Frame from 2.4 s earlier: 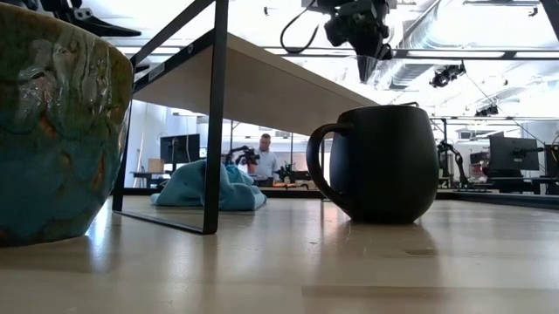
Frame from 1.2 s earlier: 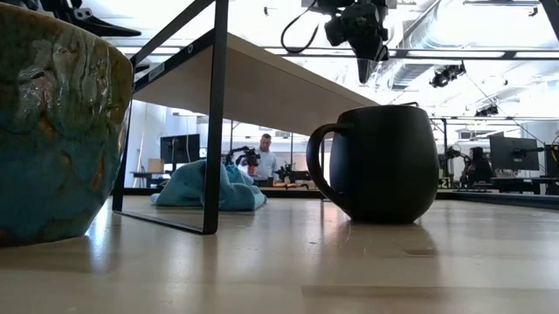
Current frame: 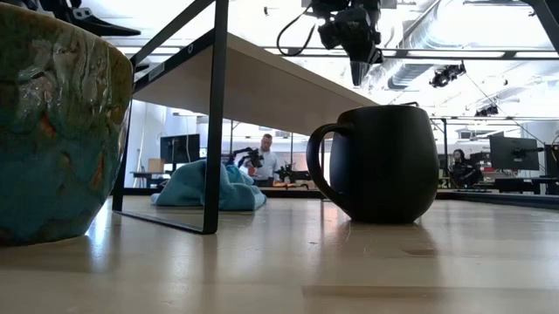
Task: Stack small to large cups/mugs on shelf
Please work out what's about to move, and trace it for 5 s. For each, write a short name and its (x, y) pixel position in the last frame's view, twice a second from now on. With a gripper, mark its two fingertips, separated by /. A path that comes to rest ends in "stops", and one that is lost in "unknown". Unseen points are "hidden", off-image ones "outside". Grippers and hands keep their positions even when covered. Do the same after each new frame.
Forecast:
robot's right gripper: (356, 85)/(356, 85) (355, 90)/(355, 90) (354, 89)/(354, 89) (352, 88)/(352, 88) (350, 86)/(351, 89) (349, 87)/(350, 89) (345, 83)/(347, 86) (340, 64)/(342, 69) (334, 18)/(335, 26) outside outside

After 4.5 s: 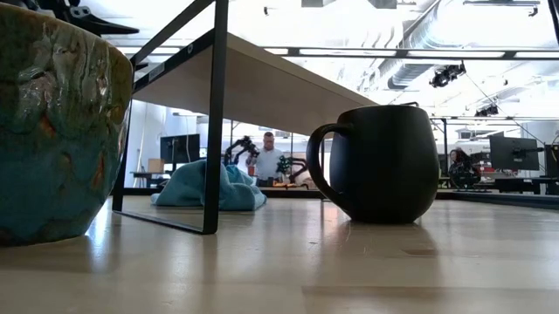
robot's left gripper: (148, 49)/(140, 18) (148, 48)/(140, 18) (147, 48)/(139, 17) (147, 53)/(139, 22) (147, 52)/(139, 21) (148, 55)/(141, 24) (145, 50)/(137, 19) (110, 24)/outside (95, 17)/outside stops
robot's right gripper: outside outside outside outside outside outside outside outside (427, 44)/(428, 60) (416, 93)/(427, 103) (411, 127)/(423, 136)

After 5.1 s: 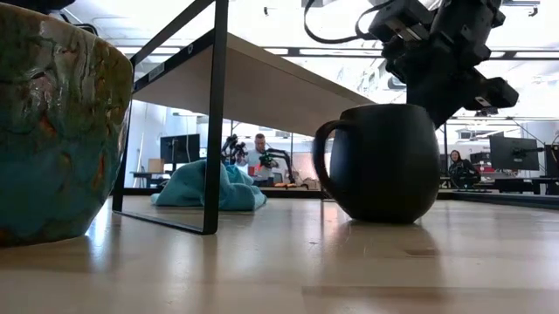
black mug: (381, 163) (413, 143) (452, 106) (478, 108) (504, 109) (525, 134) (535, 162) stops
robot's left gripper: (91, 19)/outside (92, 20)/outside (98, 23)/outside (107, 28)/outside (113, 31)/outside stops
robot's right gripper: (414, 128)/(423, 135) (439, 132)/(440, 133) (461, 106)/(461, 106) (473, 90)/(473, 90) (482, 96)/(482, 96) (485, 119)/(485, 119) (491, 132)/(491, 132) (492, 128)/(483, 130) (488, 116)/(475, 120) (509, 88)/(500, 93) (508, 84)/(518, 88)

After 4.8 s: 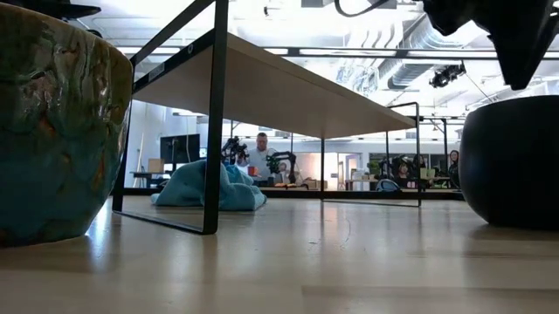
robot's left gripper: (113, 31)/outside (108, 28)/outside (108, 28)/outside (108, 28)/outside (108, 28)/outside (102, 25)/outside (109, 29)/outside stops
robot's right gripper: (514, 85)/(519, 90) (527, 87)/(539, 89) outside outside outside (549, 77)/outside (502, 63)/(515, 72) (533, 91)/(554, 90) (500, 92)/(507, 94) (519, 89)/(502, 92) (509, 89)/(487, 91)

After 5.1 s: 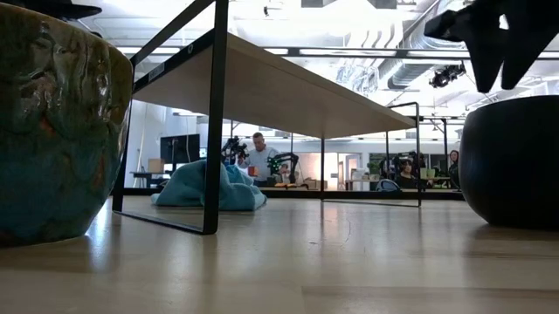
black mug: (533, 162) (533, 162) (533, 162) (536, 163) (535, 163) (535, 163) (533, 163) (532, 160) (523, 159) (505, 161) (502, 161)
robot's right gripper: (505, 90)/(486, 93) (540, 101)/(541, 107) (555, 110)/outside outside outside outside outside outside outside (510, 125)/(521, 132) (492, 125)/(507, 134)

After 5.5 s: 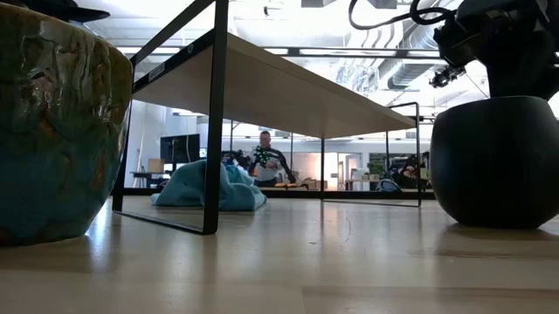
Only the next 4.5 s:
black mug: (499, 162) (499, 162) (499, 162) (499, 162) (499, 162) (500, 162) (503, 160) (494, 160) (505, 160) (496, 101)
robot's left gripper: (119, 35)/outside (118, 35)/outside (119, 35)/outside (123, 37)/(113, 1) (123, 37)/(113, 1) (122, 37)/(113, 1) (123, 38)/(115, 2) (124, 38)/(116, 3) (124, 39)/(116, 3) (128, 41)/(120, 6)
robot's right gripper: (500, 123)/(512, 133) (504, 126)/(517, 134) (485, 63)/(487, 82) (494, 45)/(472, 65) outside/(521, 88) outside/(533, 119) outside/(529, 125) (513, 119)/(509, 120) (529, 122)/(528, 122) (520, 63)/(520, 63)

